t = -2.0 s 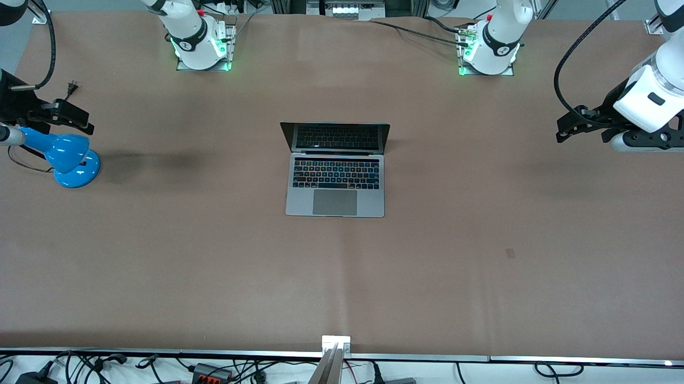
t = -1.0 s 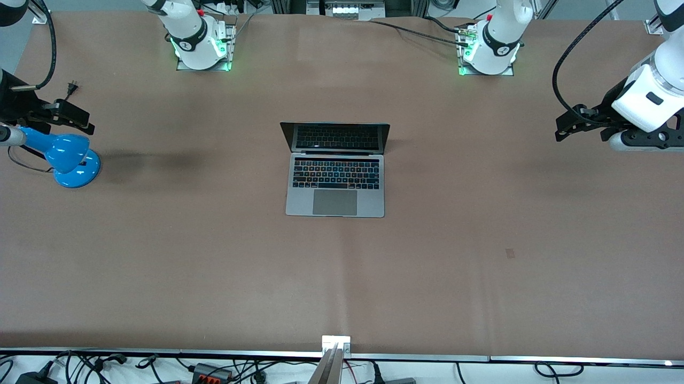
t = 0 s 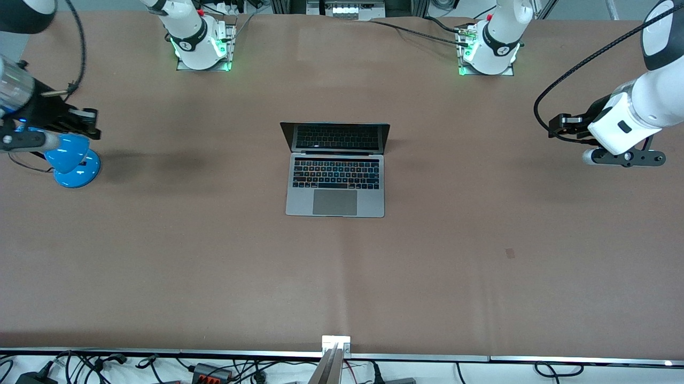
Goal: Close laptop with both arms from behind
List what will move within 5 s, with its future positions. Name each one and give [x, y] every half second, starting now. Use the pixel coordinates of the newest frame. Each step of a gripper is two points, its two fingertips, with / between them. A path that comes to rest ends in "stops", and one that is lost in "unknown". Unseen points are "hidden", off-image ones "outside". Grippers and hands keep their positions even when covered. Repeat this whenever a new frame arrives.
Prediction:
silver laptop: [336, 170] [336, 170] [336, 170] [336, 170] [336, 170] [336, 173] [336, 175] [336, 177] [336, 181] stops
robot's left gripper: [549, 133]/[577, 135] [526, 126]/[527, 126] [459, 96]/[459, 97] [405, 82]/[405, 83] [377, 84]/[377, 84] [369, 105]/[369, 105] [364, 121]/[364, 121] [366, 141]/[367, 141] [362, 157]/[362, 157] [363, 177]/[363, 177] [361, 189]/[361, 189]
robot's right gripper: [98, 136]/[98, 136] [134, 128]/[134, 128] [183, 113]/[183, 113] [235, 107]/[235, 107] [276, 102]/[276, 102] [286, 114]/[286, 114] [295, 123]/[295, 123] [303, 140]/[303, 140] [302, 167]/[303, 167] [304, 189]/[304, 189] [305, 196]/[305, 196]

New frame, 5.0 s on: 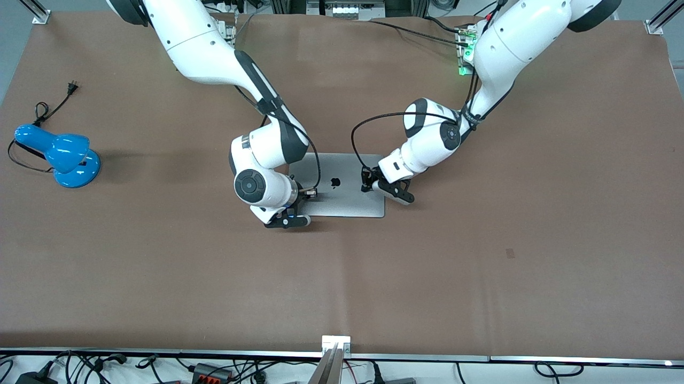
robot's left gripper: [361, 189]/[361, 189] [361, 191]/[361, 192] [362, 194]/[362, 194] [368, 172]/[368, 172] [421, 140]/[422, 141] [462, 140]/[470, 144] [462, 154]/[492, 159] [511, 187]/[551, 186] [539, 176]/[583, 176] [574, 171]/[616, 168] [570, 142]/[612, 143]
robot's right gripper: [305, 197]/[305, 197] [305, 197]/[305, 197] [307, 200]/[307, 200] [288, 204]/[288, 204] [249, 197]/[259, 197] [164, 189]/[199, 193] [107, 189]/[144, 195] [66, 191]/[103, 195] [34, 186]/[76, 188] [42, 164]/[84, 166] [52, 139]/[92, 141]

